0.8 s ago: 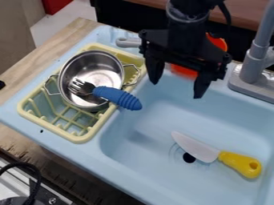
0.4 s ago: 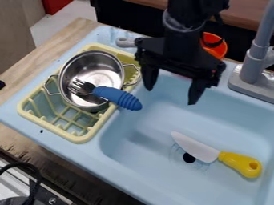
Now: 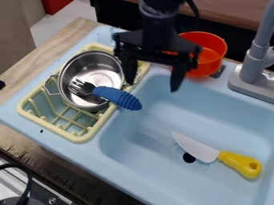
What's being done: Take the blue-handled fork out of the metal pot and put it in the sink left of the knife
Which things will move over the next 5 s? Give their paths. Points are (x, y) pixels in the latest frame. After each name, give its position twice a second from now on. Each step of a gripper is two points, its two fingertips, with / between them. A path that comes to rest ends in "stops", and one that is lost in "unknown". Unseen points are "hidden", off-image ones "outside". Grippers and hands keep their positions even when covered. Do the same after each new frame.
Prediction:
blue-handled fork: (107, 95) (107, 95) (107, 95) (107, 94) (107, 94) (107, 94) (108, 93) (105, 82) (112, 76) (136, 98) (158, 122)
black robot gripper: (130, 84)/(173, 92) (112, 86)/(151, 83) (93, 88)/(129, 75) (87, 91)/(120, 75) (89, 94)/(119, 81) (92, 98)/(118, 87) (95, 97)/(112, 88) (91, 87)/(104, 79) (95, 83)/(111, 73) (121, 98)/(140, 92) (148, 114)/(168, 116)

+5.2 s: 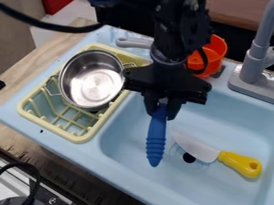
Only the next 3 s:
blue-handled fork: (159, 123) (150, 136) (148, 142) stops
black robot gripper: (152, 115)/(170, 119) (145, 130)/(162, 137) (136, 135)/(158, 144) (128, 133)/(162, 146) (120, 121)/(161, 132) (131, 110)/(175, 119) (142, 100)/(189, 106)

